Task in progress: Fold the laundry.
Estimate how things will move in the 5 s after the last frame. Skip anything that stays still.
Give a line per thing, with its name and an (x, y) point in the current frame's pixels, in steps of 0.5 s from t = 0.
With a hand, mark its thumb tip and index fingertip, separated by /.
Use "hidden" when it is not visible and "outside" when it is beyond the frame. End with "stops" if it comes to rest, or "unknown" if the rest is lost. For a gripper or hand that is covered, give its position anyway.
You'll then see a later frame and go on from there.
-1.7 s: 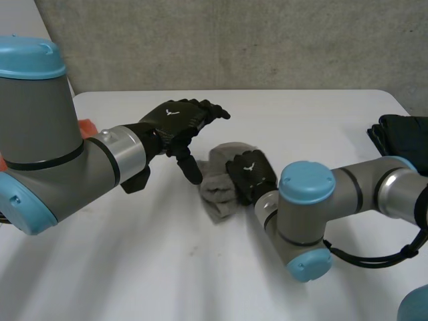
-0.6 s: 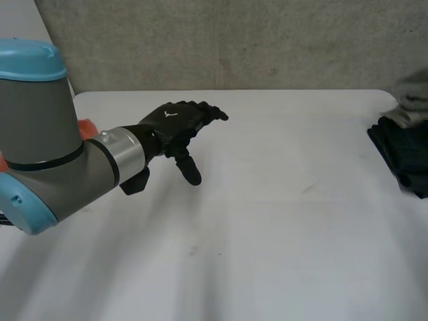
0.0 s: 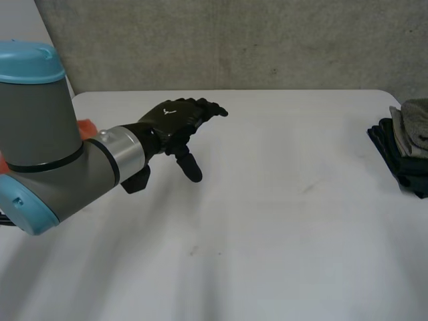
orange towel: (47, 148) (52, 150) (56, 151) (74, 157) (145, 181) (217, 204) (232, 208) (233, 207) (233, 207) (235, 205) (217, 201)
left black robot hand: (198, 179)/(226, 114) (155, 172)/(176, 121) (112, 164)/(126, 128) (81, 160)/(91, 133) (98, 168)/(113, 131) (115, 175)/(135, 130) (139, 178)/(154, 127) (179, 191)/(184, 136) (205, 206)/(208, 160) (217, 183)/(220, 154) (190, 144)/(196, 121)
right black robot hand: outside outside outside (285, 193)/(268, 134) (276, 203)/(253, 146) (266, 214)/(239, 159) (238, 193)/(214, 160) (260, 189)/(236, 145) (302, 193)/(280, 136) (305, 186)/(281, 129) (268, 178)/(238, 129)

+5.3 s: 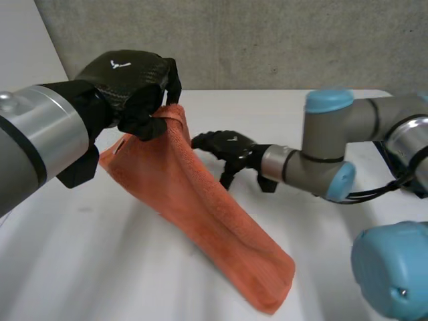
orange towel: (192, 201) (182, 170) (194, 131) (216, 171) (194, 148) (206, 139) (226, 169) (217, 87) (214, 64) (225, 116) (236, 167)
left black robot hand: (163, 126)/(173, 104) (136, 89)/(143, 67) (93, 66)/(96, 49) (134, 138)/(142, 120) (126, 62)/(130, 44) (104, 58)/(104, 43) (119, 122)/(123, 108) (109, 80)/(112, 64) (103, 76)/(106, 56) (115, 139)/(118, 114) (125, 199)/(130, 171)
right black robot hand: (223, 188)/(193, 145) (224, 130)/(211, 110) (307, 86)/(297, 67) (304, 190)/(291, 143) (281, 198)/(281, 145) (339, 132)/(337, 98) (358, 138)/(343, 115) (351, 77)/(338, 57) (349, 77)/(342, 58) (350, 143)/(346, 127) (352, 206)/(349, 193)

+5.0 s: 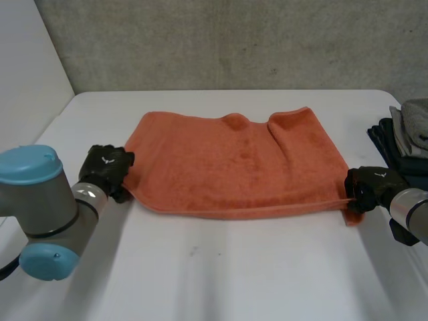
orange towel: (236, 167) (236, 167) (236, 165) (236, 165) (234, 168) (233, 195) (224, 172) (207, 54) (219, 185) (223, 170) (223, 165)
left black robot hand: (126, 199)/(130, 171) (119, 206)/(123, 172) (124, 203)/(126, 171) (114, 204)/(118, 173) (88, 204)/(95, 181) (75, 226)/(96, 197) (98, 148)/(108, 128) (70, 70)/(72, 40) (78, 253)/(102, 223) (98, 165)/(108, 146) (115, 126)/(122, 91)
right black robot hand: (352, 207)/(349, 193) (350, 203)/(349, 191) (352, 198)/(351, 185) (354, 194)/(352, 182) (379, 201)/(364, 182) (393, 217)/(363, 192) (344, 130)/(328, 110) (346, 54)/(333, 23) (362, 224)/(335, 200) (336, 154)/(322, 134) (322, 124)/(312, 96)

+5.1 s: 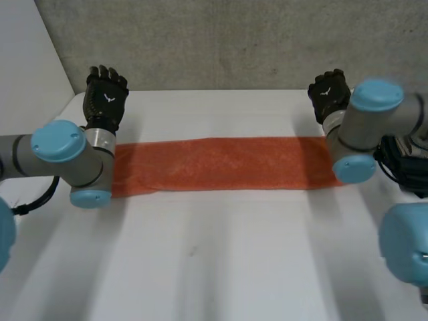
orange towel: (223, 165) (221, 165) (226, 166) (257, 173) (216, 175) (207, 176) (218, 182) (231, 190) (242, 196) stops
left black robot hand: (118, 121)/(126, 82) (118, 147)/(125, 96) (118, 169)/(123, 108) (112, 169)/(118, 108) (102, 166)/(104, 104) (137, 166)/(147, 105) (155, 165)/(166, 102) (165, 164)/(176, 99) (184, 174)/(194, 109) (223, 210)/(237, 152) (219, 169)/(251, 102)
right black robot hand: (320, 120)/(310, 90) (334, 151)/(325, 128) (349, 166)/(339, 147) (363, 115)/(348, 88) (218, 167)/(184, 130) (260, 197)/(242, 159) (266, 208)/(248, 166) (253, 217)/(227, 167) (248, 222)/(220, 167) (275, 210)/(259, 159) (279, 206)/(258, 147)

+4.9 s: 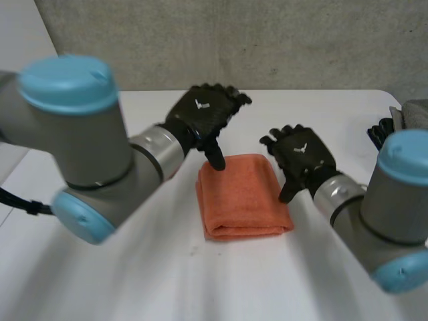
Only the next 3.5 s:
orange towel: (242, 196) (242, 196) (241, 194) (236, 179) (294, 160) (346, 142) (383, 126) (413, 113)
left black robot hand: (220, 168)/(250, 102) (217, 172)/(254, 104) (213, 178)/(252, 111) (212, 180)/(249, 113) (208, 182)/(244, 115) (207, 184)/(242, 118) (208, 186)/(242, 119) (209, 188)/(242, 121)
right black robot hand: (284, 200)/(262, 140) (262, 229)/(243, 175) (257, 233)/(238, 180) (254, 206)/(236, 166) (313, 174)/(295, 140) outside outside outside

